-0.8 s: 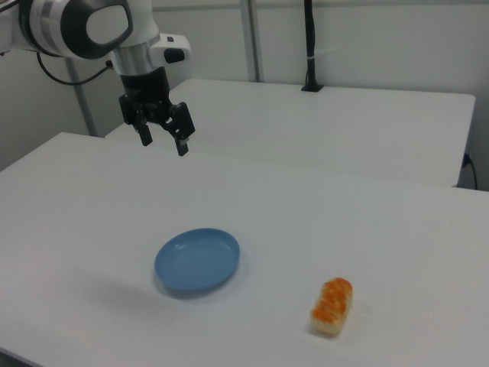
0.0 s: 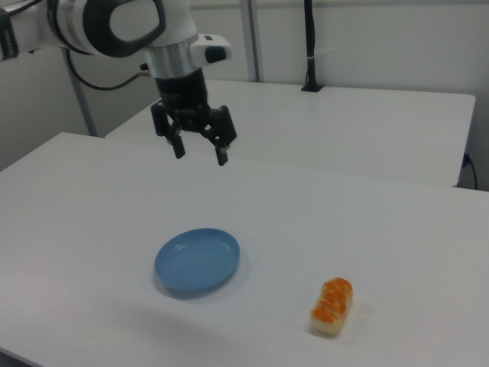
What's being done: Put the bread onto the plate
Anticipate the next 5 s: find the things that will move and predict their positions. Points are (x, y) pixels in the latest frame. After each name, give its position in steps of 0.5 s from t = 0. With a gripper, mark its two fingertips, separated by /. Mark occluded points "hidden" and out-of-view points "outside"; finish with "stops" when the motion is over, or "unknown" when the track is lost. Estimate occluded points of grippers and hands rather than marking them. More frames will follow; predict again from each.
orange-topped bread: (332, 306) (332, 306) (332, 306) (332, 306) (312, 287) (270, 247) (230, 215) (207, 239) (199, 254) stops
gripper: (222, 163)/(182, 157) (303, 209)/(260, 201) (352, 272)/(308, 259) (350, 304)/(310, 287) (340, 307)/(317, 298) (322, 284)/(306, 279) (227, 210)/(214, 204) (202, 241)/(190, 236) (208, 252)/(190, 244) (218, 239)/(191, 225) (219, 167)/(195, 150)

